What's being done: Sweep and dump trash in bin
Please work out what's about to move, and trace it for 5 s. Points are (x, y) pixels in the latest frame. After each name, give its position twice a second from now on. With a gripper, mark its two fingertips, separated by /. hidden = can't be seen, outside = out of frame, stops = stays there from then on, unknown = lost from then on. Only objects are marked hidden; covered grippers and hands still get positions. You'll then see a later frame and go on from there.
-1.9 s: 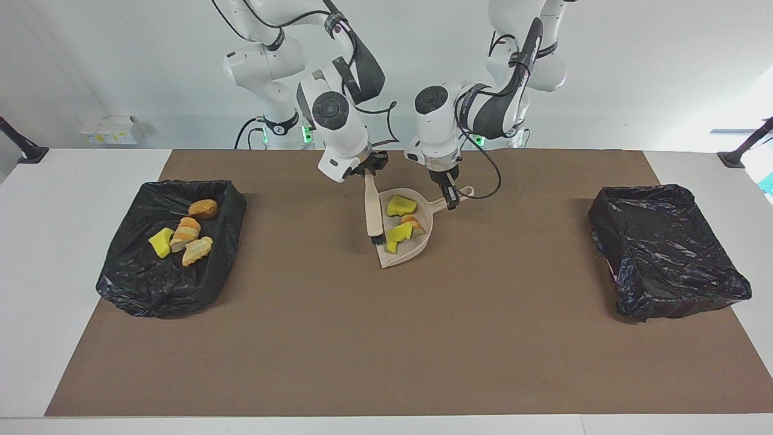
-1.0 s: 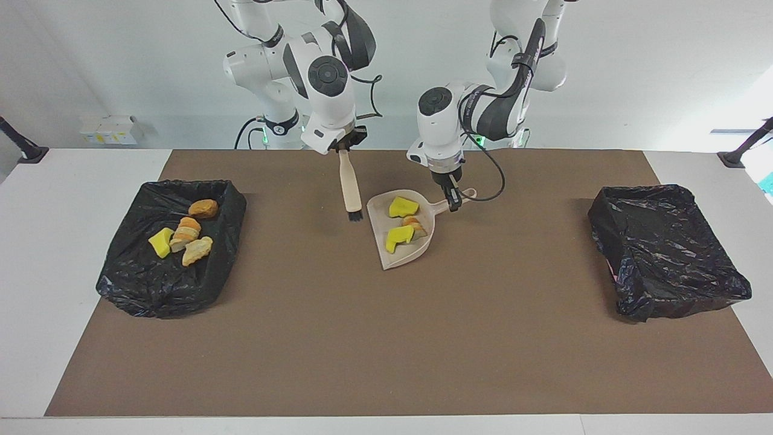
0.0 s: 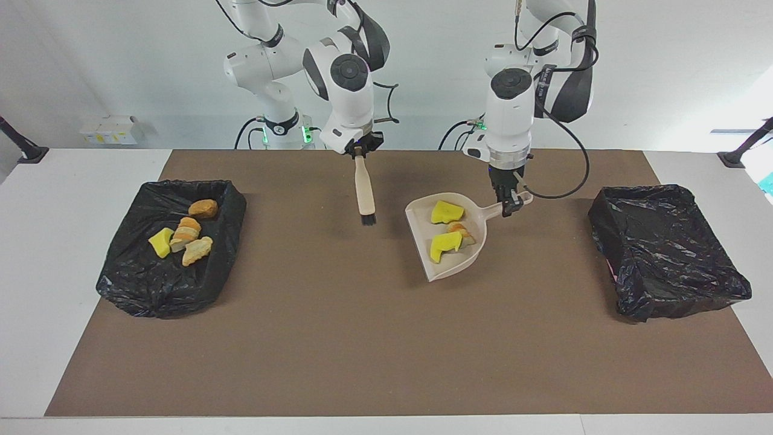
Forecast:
beige hand brush: (364, 187) (395, 188) (410, 185) stops
beige dustpan: (451, 233) (509, 235) (573, 228) (633, 214) (684, 221) (715, 218) (737, 206) (741, 193) (720, 200) (680, 214) (616, 234)
yellow sponge chunk: (447, 211) (502, 212) (562, 206) (618, 193) (668, 202) (684, 202) (692, 199) (683, 204) (672, 214) hidden hidden
notched yellow sponge piece: (444, 244) (509, 246) (577, 239) (636, 224) (680, 232) (682, 243) (676, 244) (668, 239) (669, 239) hidden hidden
small tan pastry: (460, 231) (518, 231) (580, 223) (635, 210) (685, 219) (683, 227) (666, 231) (647, 233) (647, 233) (647, 233) hidden
robot's left gripper: (502, 207)/(507, 215) (562, 200)/(569, 209) (630, 191)/(639, 199) (688, 176)/(698, 184) (750, 188)/(760, 197) outside outside outside outside (747, 165)/(757, 175) (668, 178)/(680, 186)
robot's right gripper: (355, 157)/(364, 156) (396, 162)/(404, 162) (403, 164)/(411, 164) (395, 160)/(414, 160) (381, 154)/(412, 154) (347, 156)/(382, 152) (290, 172)/(330, 165) (222, 178)/(267, 173) (177, 168)/(224, 167) (175, 157)/(220, 158) (177, 156)/(222, 156)

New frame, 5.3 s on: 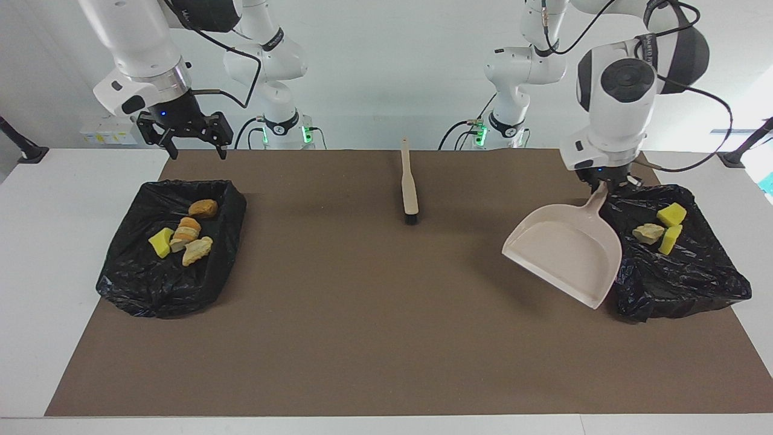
beige dustpan: (565, 250) (512, 269) (456, 287) (438, 291) (425, 295) (417, 300) stops
robot's left gripper: (596, 192)/(609, 198) (523, 210)/(536, 212) (449, 233)/(461, 233) (429, 239)/(441, 239) (415, 245)/(426, 245) (406, 249)/(417, 249) (405, 252)/(438, 251) (452, 238)/(487, 235) (519, 196)/(556, 196) (552, 164)/(592, 164) (572, 141)/(616, 141)

